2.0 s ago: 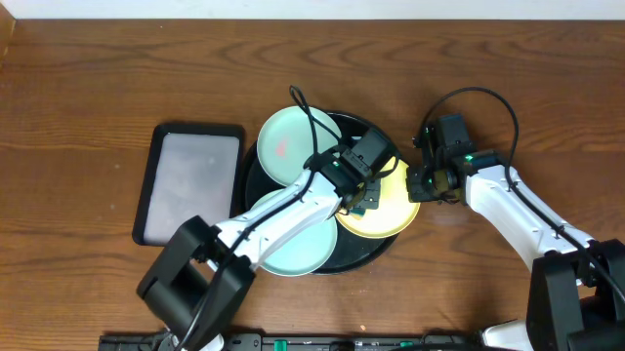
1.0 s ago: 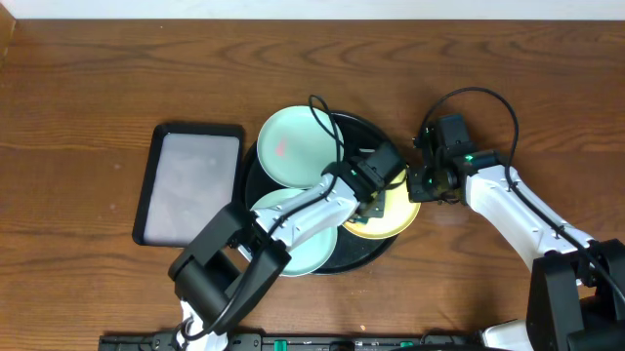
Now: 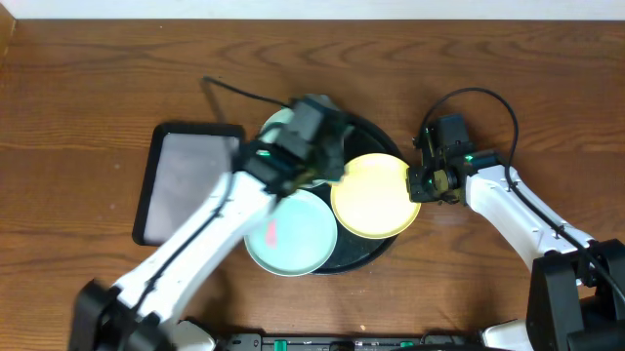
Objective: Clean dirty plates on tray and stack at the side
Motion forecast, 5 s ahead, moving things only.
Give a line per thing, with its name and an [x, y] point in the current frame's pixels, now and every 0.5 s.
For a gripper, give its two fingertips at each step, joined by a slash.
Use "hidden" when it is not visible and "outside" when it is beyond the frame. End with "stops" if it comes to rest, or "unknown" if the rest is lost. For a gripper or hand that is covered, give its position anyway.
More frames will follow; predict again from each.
yellow plate: [375, 196] [375, 196] [375, 196] [369, 191] [340, 169] [311, 146] [267, 131] [201, 127] [171, 114] [175, 119] [197, 128]
green and yellow sponge: [330, 158] [284, 170] [237, 183] [198, 193] [188, 192] [178, 191] [172, 193] [173, 201] [173, 209] stops
robot's left gripper: [326, 157]/[329, 156] [179, 182]/[182, 180] [184, 194]/[187, 193] [191, 187]/[194, 186] [176, 190]/[180, 189] [175, 191]/[178, 189] [175, 197]/[179, 195] [175, 215]/[179, 213] [168, 215]/[172, 214] stops
robot's right gripper: [412, 188]/[423, 187] [411, 189]/[423, 188] [411, 191]/[424, 190] [418, 192]/[418, 192] [427, 171]/[427, 171] [389, 145]/[389, 145] [306, 128]/[306, 128] [245, 126]/[245, 126] [203, 95]/[203, 95] [206, 96]/[206, 96] [224, 121]/[224, 121]

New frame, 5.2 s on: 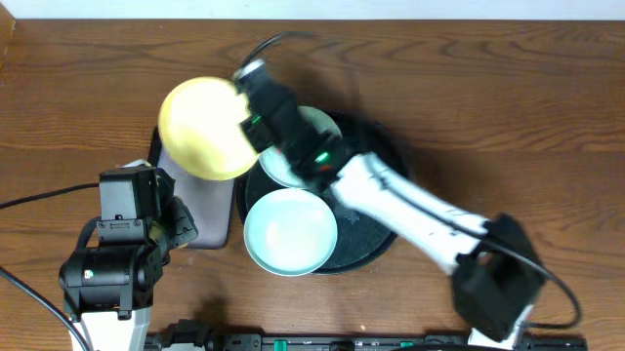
yellow plate: [210, 129] [328, 121] [432, 137] [447, 154] [450, 159] stops
mint green plate: [290, 232] [290, 232] [290, 232] [290, 232] [290, 232] [290, 232] [290, 232] [290, 232] [290, 232] [292, 233] [311, 227]
robot's right gripper: [257, 99]/[257, 99] [384, 108]/[384, 108] [484, 139]/[484, 139] [488, 163]/[488, 163] [480, 160]/[502, 171] [440, 163]/[462, 170] [355, 208]/[376, 204] [333, 225]/[348, 220] [334, 230]/[341, 228] [334, 229]/[341, 227] [342, 227]/[342, 227]

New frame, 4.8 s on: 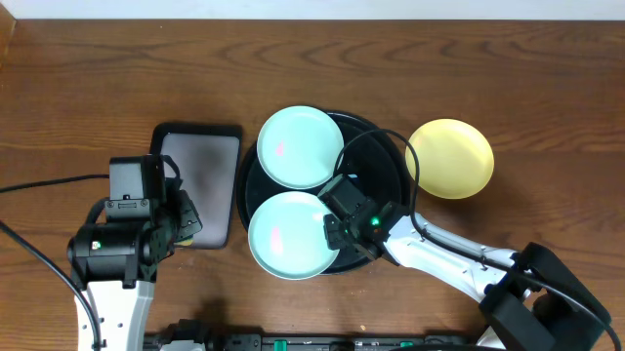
mint green plate: [294, 235] [336, 214] [361, 203] [352, 213] [348, 216] stops
green and yellow sponge: [178, 216] [178, 216] [178, 216] [188, 198] [200, 185] [236, 182] [298, 208] [315, 218] [325, 222] [324, 217] [325, 215]
robot's left gripper: [172, 215]/[176, 214] [172, 215]/[176, 214] [172, 215]/[176, 213] [184, 198]/[188, 197] [201, 188]/[204, 187] [238, 184]/[241, 184] [300, 201]/[303, 201] [316, 212]/[319, 212] [324, 213]/[327, 213] [321, 207]/[324, 208] [322, 204]/[325, 205]
robot's right gripper: [337, 227]/[337, 227] [380, 201]/[380, 201] [405, 195]/[405, 195] [395, 206]/[395, 206] [391, 209]/[391, 209] [390, 208]/[390, 208] [389, 207]/[392, 207] [386, 207]/[394, 206] [390, 213]/[396, 212] stops

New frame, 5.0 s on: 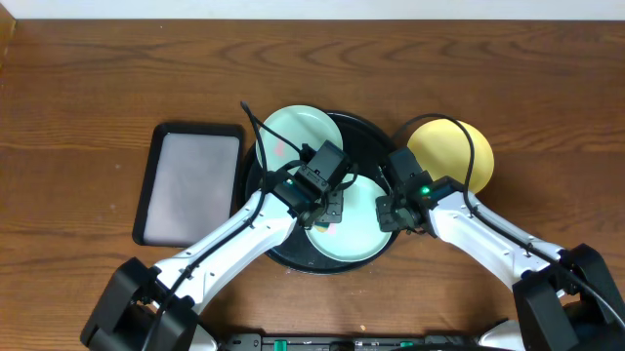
green and yellow sponge: [325, 215] [325, 215] [324, 219] [323, 222] [332, 222] [344, 222] [350, 223] [339, 224] stops
robot's left gripper: [322, 204]/[325, 205] [322, 205]/[325, 205] [320, 211]/[324, 212] [320, 212]/[323, 212] [321, 212]/[324, 213] [347, 214]/[350, 214] [353, 204]/[356, 204] [332, 208]/[335, 208] [326, 218]/[329, 218] [356, 222]/[359, 222] [341, 212]/[344, 213]

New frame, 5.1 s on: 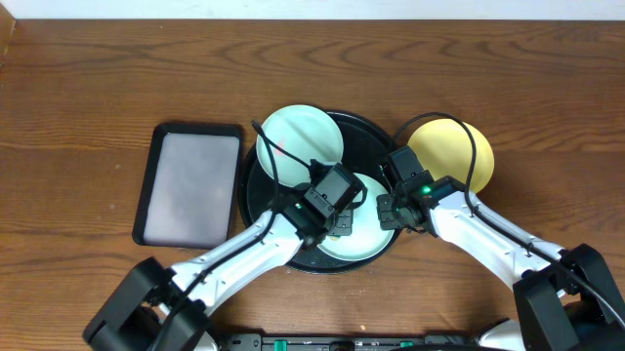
mint green plate: [351, 216] [351, 216] [351, 216] [350, 216] [350, 217] [351, 218] [340, 210] [310, 194] [256, 159] [230, 160] [205, 170]
green and yellow sponge: [338, 223] [340, 221] [358, 227] [311, 192] [260, 195] [212, 210] [193, 217] [191, 217] [185, 217] [181, 218] [180, 222]
robot's left gripper: [334, 213]/[337, 213] [328, 216]/[331, 216] [366, 221]/[369, 221] [330, 192]/[333, 191] [216, 212]/[219, 210] [201, 226]/[205, 225] [201, 226]/[205, 225] [198, 227]/[201, 226] [190, 227]/[193, 226] [183, 228]/[187, 226] [183, 234]/[186, 233]
robot's right gripper: [393, 213]/[393, 213] [393, 213]/[393, 213] [393, 213]/[393, 213] [389, 214]/[397, 213] [389, 214]/[396, 213] [395, 217]/[395, 217] [385, 206]/[385, 206] [356, 183]/[356, 183] [302, 141]/[302, 141] [245, 126]/[245, 126] [200, 121]/[200, 121]

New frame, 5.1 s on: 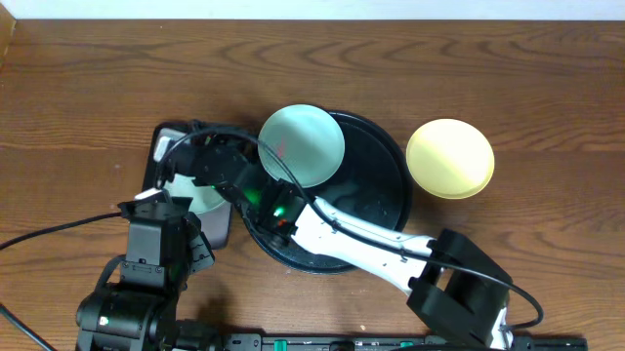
mint green plate: [199, 172] [201, 172] [202, 172] [202, 172] [202, 172] [200, 172] [191, 172] [191, 172] [190, 172] [184, 175] [183, 175]
robot's right gripper: [194, 124]/[194, 124] [193, 111]/[193, 111] [228, 144]/[236, 133] [225, 152]/[265, 126] [227, 169]/[251, 157] [226, 178]/[242, 171] [224, 176]/[239, 169] [213, 156]/[238, 147] [215, 157]/[236, 149] [226, 153]/[226, 153] [209, 141]/[234, 130]

